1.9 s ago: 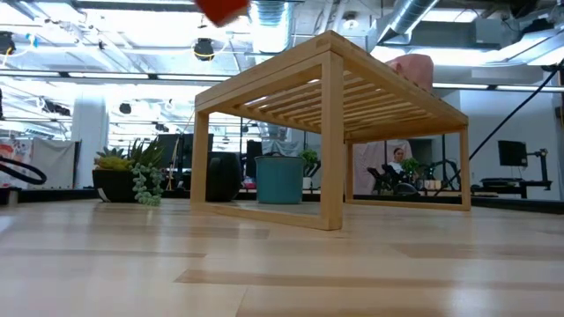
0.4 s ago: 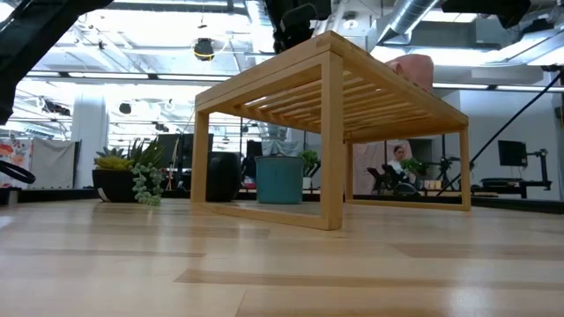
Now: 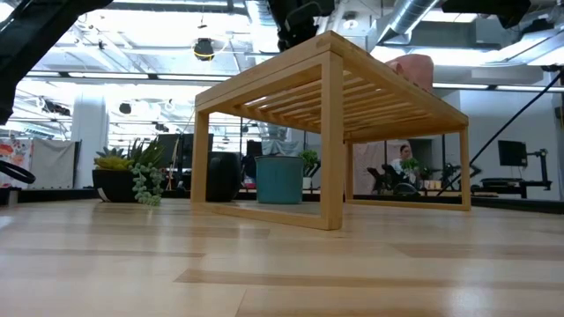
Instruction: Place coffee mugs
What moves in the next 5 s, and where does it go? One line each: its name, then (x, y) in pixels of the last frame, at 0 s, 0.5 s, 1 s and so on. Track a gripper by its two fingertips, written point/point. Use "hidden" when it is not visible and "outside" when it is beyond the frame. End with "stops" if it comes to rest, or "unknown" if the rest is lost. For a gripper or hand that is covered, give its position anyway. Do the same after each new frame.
robot's left gripper: (315, 71)/(317, 70) (320, 68)/(322, 67) (320, 66)/(322, 66) (323, 63)/(325, 63) (323, 49)/(326, 48) outside (247, 31)/(249, 28) (204, 106)/(202, 107) (205, 145)/(201, 148) (207, 149)/(203, 152) (209, 147)/(205, 150)
robot's right gripper: outside/(445, 10) outside/(445, 10) outside/(445, 10) outside/(445, 10) outside/(445, 11) outside/(445, 11) outside/(445, 12) outside/(438, 18) stops

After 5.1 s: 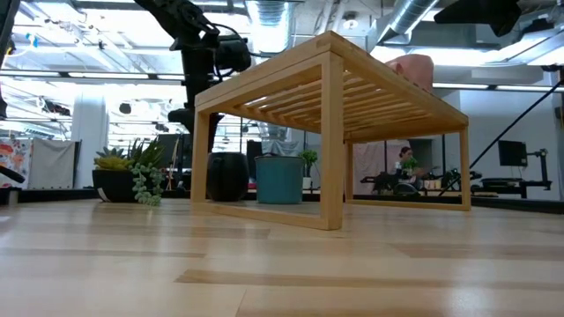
black mug: (227, 177) (227, 177) (227, 177) (227, 177) (226, 177) (228, 116) (230, 55) hidden (353, 21) (346, 32) (351, 34)
robot's left gripper: (213, 144)/(208, 147) (216, 144)/(211, 148) (217, 146)/(212, 149) (217, 152)/(211, 155) (216, 162)/(211, 165) (218, 139)/(218, 139) (217, 53)/(217, 53) outside (333, 16)/(333, 16) (326, 29)/(325, 28) (334, 25)/(330, 25)

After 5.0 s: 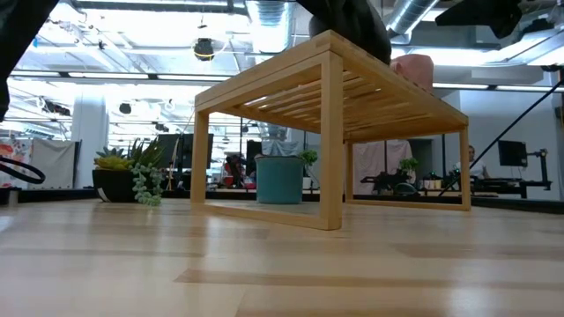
black mug: (351, 34) (368, 35) (368, 37) (368, 39) stops
robot's left gripper: (334, 25)/(330, 25) (345, 20)/(338, 20) (345, 20)/(338, 23) (342, 17)/(335, 22) (336, 6)/(329, 14) outside outside outside outside stops
robot's right gripper: outside/(438, 23) outside/(438, 23) (443, 0)/(438, 23) (443, 0)/(438, 23) (443, 0)/(438, 23) outside/(437, 22) outside outside outside (335, 13)/(335, 13) (338, 30)/(338, 30)

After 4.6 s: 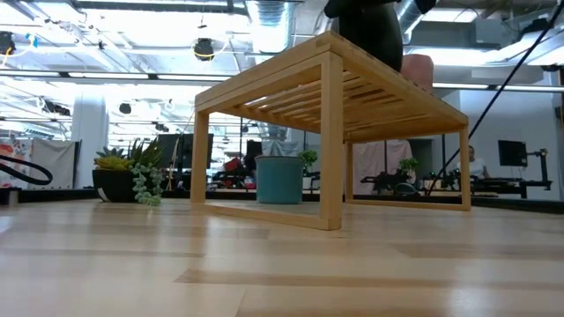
black mug: (368, 40) (370, 44) (372, 48) (372, 49) (372, 48) (372, 48) (372, 48) (372, 48) (373, 50) stops
robot's right gripper: (335, 16)/(335, 16) (340, 35)/(340, 35) (347, 45)/(347, 45) (358, 56)/(358, 56) (362, 65)/(362, 65) (388, 54)/(388, 54) (387, 44)/(387, 44) (369, 34)/(369, 34) (369, 41)/(369, 41) (380, 52)/(380, 52) (395, 65)/(396, 65)

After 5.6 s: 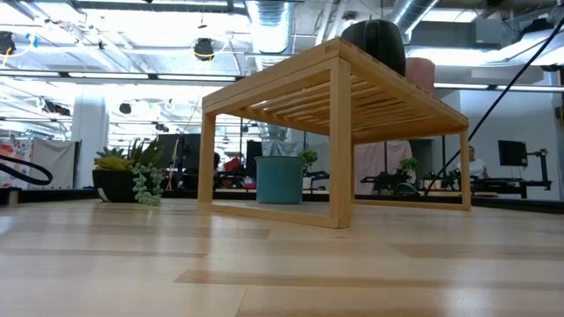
teal mug: (279, 180) (279, 180) (279, 180) (279, 180) (279, 180) (279, 180) (276, 179) (263, 131) (261, 78) (267, 44) (275, 45)
robot's left gripper: outside outside (231, 9)/(232, 9) (245, 101)/(255, 94) (257, 142)/(269, 135) (260, 162)/(274, 156) (261, 169)/(264, 167) (246, 129)/(246, 129) (214, 43)/(214, 43) (257, 39)/(257, 39) (269, 51)/(270, 50)
robot's right gripper: (485, 13)/(485, 13) outside (424, 1)/(426, 2) (423, 2)/(425, 3) outside outside stops

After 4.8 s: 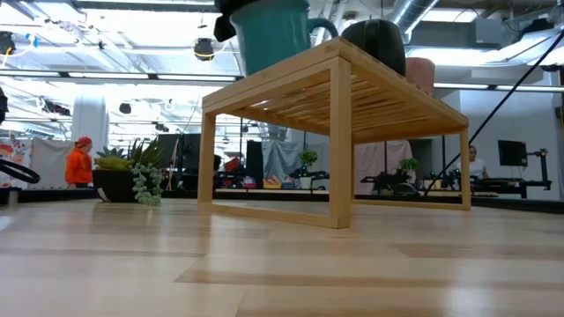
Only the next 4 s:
teal mug: (276, 39) (275, 49) stops
robot's left gripper: (271, 47)/(271, 47) (268, 53)/(269, 52) (266, 56)/(271, 50) (272, 16)/(278, 4) outside outside outside stops
robot's right gripper: outside outside outside outside outside outside outside (562, 7)/(561, 10) outside

